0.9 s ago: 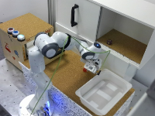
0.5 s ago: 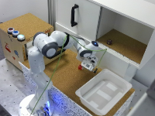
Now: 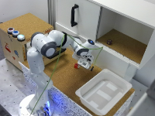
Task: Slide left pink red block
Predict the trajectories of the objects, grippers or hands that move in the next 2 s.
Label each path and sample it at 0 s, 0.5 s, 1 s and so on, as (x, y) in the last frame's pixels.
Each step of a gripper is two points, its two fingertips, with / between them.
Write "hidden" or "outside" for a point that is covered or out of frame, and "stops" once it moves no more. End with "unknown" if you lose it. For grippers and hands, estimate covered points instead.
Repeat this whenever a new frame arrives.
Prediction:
gripper: (81, 65)/(81, 65) (79, 61)/(79, 61) (77, 60)/(73, 59) (78, 61)/(69, 60) (79, 62)/(71, 61)

